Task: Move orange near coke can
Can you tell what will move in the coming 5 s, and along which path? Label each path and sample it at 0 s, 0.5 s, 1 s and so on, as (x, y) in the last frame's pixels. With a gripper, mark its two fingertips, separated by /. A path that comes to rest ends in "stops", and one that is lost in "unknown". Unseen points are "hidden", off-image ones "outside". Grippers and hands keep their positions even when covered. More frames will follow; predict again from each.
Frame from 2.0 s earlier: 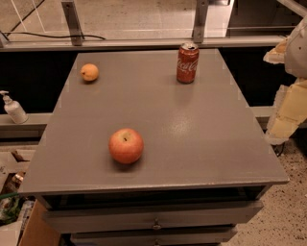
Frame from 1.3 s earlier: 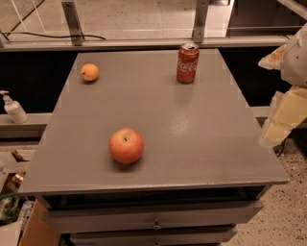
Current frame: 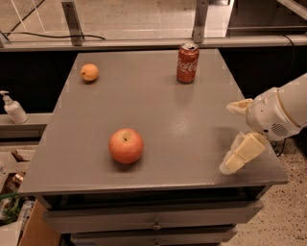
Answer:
white robot gripper with cream fingers: (224, 170)/(228, 107) (215, 166)/(221, 107) (206, 162)/(214, 107) (194, 154)/(206, 103) (177, 137)/(194, 93) (158, 123)/(180, 84) (136, 116)/(162, 78) (130, 114)/(157, 77) (117, 111)/(145, 74) (107, 102)/(138, 69) (96, 92)/(130, 61)

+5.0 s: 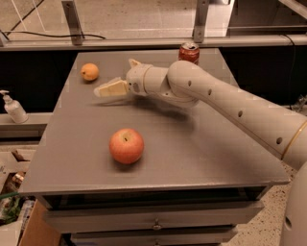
small orange: (90, 72) (90, 72) (90, 72) (90, 72) (90, 72) (91, 70) (92, 68) (103, 71) (114, 74) (126, 77) (139, 79)
white robot gripper with cream fingers: (96, 92)/(130, 61) (87, 86)/(122, 56) (80, 82)/(116, 54) (77, 81)/(111, 56) (77, 80)/(106, 58) (81, 73)/(96, 61) (82, 70)/(95, 60) (93, 73)/(106, 62) (104, 76)/(117, 65) (115, 79)/(129, 68) (129, 81)/(143, 70)

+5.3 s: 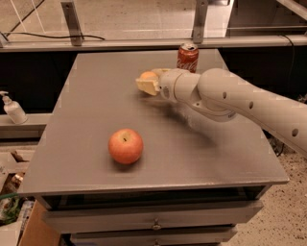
small orange: (149, 80) (164, 79) (175, 80) (183, 82) (186, 84) (187, 83) (188, 82) (188, 82) (187, 82) stops
white robot gripper with cream fingers: (138, 82)/(153, 72) (152, 81)/(169, 71) (164, 81)/(181, 72) (171, 83)/(189, 73) (175, 84)/(193, 75) (175, 83)/(194, 75) (176, 82)/(195, 74) (173, 83)/(201, 72) (163, 89)/(215, 69) (168, 91)/(219, 68) (172, 92)/(223, 68)

